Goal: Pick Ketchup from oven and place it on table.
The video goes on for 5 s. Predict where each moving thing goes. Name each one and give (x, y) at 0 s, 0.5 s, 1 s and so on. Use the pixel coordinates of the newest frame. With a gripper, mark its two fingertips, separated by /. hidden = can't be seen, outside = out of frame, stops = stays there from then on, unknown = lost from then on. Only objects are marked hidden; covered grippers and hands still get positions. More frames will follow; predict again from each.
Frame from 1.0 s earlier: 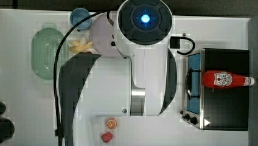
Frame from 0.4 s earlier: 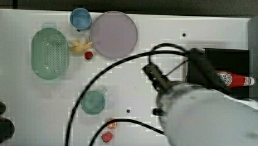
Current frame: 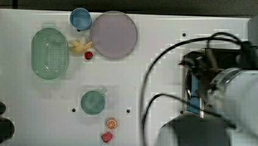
red ketchup bottle: hidden (227, 79) (227, 79) (226, 80) (225, 81) (230, 78) (220, 68) (187, 45) hidden hidden hidden
gripper: (203, 92)/(190, 64) (232, 97)/(227, 72) (234, 93)/(233, 70) (233, 91)/(232, 70) (223, 90)/(222, 70) (229, 86)/(229, 70) (234, 84)/(232, 67) (189, 72)/(180, 54) (131, 70)/(118, 58) (137, 85)/(127, 74) (143, 97)/(135, 87)

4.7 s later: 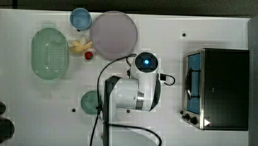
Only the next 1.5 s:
gripper: (143, 91)/(135, 81) (142, 96)/(133, 85) (140, 81)/(129, 68) (147, 60)/(132, 41)

